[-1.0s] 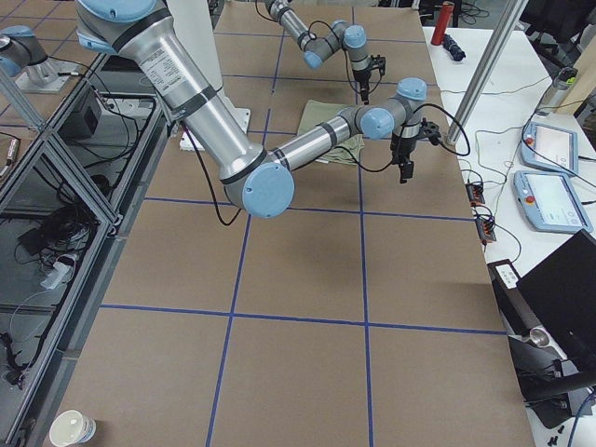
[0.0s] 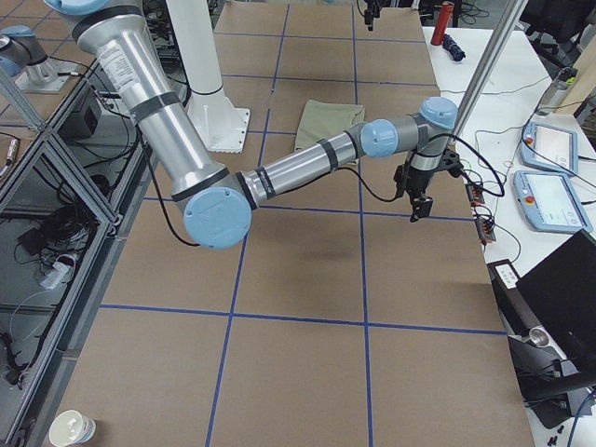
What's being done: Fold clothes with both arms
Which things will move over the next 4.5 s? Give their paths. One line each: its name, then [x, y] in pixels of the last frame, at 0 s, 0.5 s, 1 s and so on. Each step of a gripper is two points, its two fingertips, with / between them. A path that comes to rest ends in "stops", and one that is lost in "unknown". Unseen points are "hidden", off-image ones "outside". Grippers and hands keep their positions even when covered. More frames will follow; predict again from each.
robot's left gripper: [376, 21]/[370, 34] outside outside outside outside stops
robot's right gripper: [399, 198]/[413, 220] [351, 245]/[362, 273] [302, 281]/[305, 313] [297, 282]/[298, 314] [297, 279]/[298, 311] [298, 278]/[299, 310] stops

